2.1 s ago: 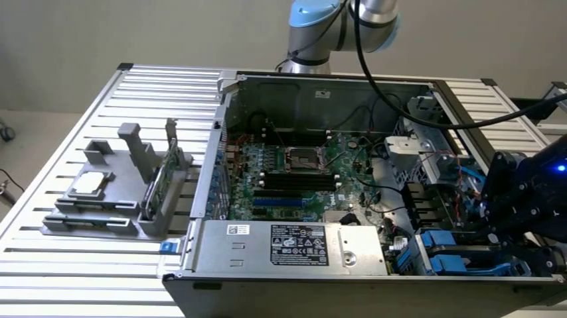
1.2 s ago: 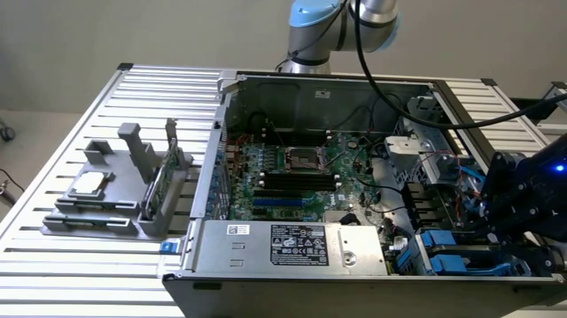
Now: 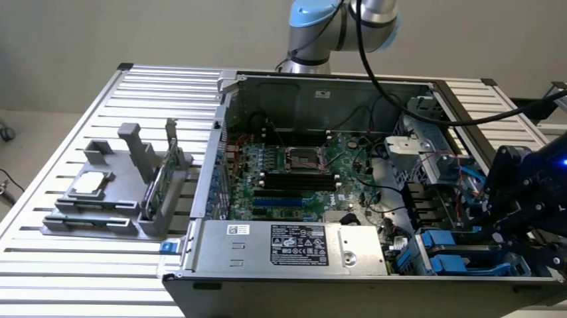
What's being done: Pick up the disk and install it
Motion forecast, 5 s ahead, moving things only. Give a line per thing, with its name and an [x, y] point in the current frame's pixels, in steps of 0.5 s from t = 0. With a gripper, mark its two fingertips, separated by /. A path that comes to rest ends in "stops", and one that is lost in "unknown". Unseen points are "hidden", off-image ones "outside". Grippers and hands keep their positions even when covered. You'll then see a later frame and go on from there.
gripper: [484, 238]/[480, 226] [493, 231]/[488, 219] [491, 228]/[486, 216] [479, 228]/[474, 215] [466, 228]/[461, 215] [460, 227]/[456, 214] [460, 226]/[455, 214] [460, 226]/[455, 214] [459, 224]/[455, 211] [463, 221]/[459, 209] [466, 219]/[462, 207]

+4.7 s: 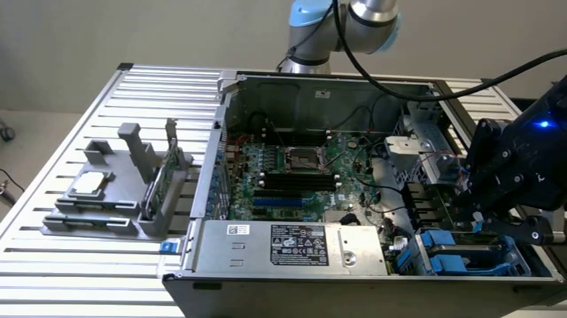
gripper: [465, 220]/[460, 208] [467, 218]/[462, 206] [471, 217]/[466, 205] [475, 217]/[470, 205] [475, 216]/[471, 204] [476, 216]/[470, 204] [476, 219]/[469, 201] stops

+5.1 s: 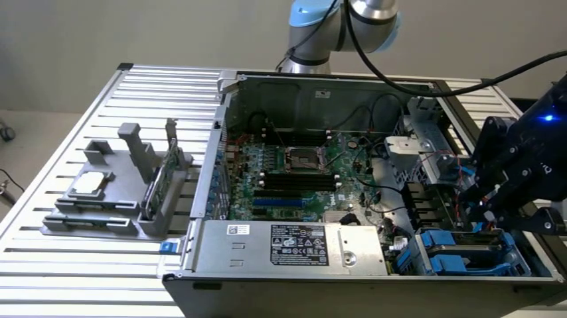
gripper: [475, 221]/[468, 204] [474, 222]/[468, 206] [471, 217]/[469, 212] [470, 218]/[468, 213] [470, 219]/[467, 214] [470, 221]/[468, 216] [471, 226]/[469, 220] [471, 231]/[469, 226] stops

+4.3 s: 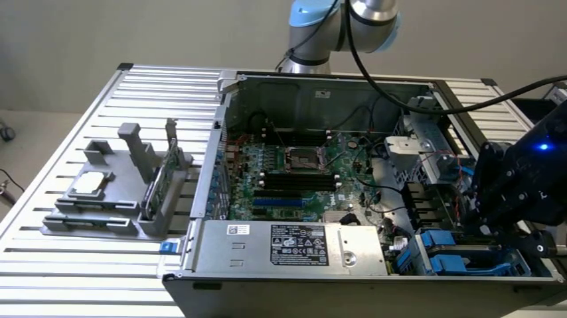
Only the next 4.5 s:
gripper: [471, 233]/[469, 228] [470, 235]/[468, 229] [469, 236]/[467, 230] [469, 236]/[467, 231] [468, 237]/[466, 232] [468, 238]/[466, 233] [469, 242]/[465, 230] [470, 243]/[463, 227] [459, 242]/[453, 225] [447, 235]/[445, 231]

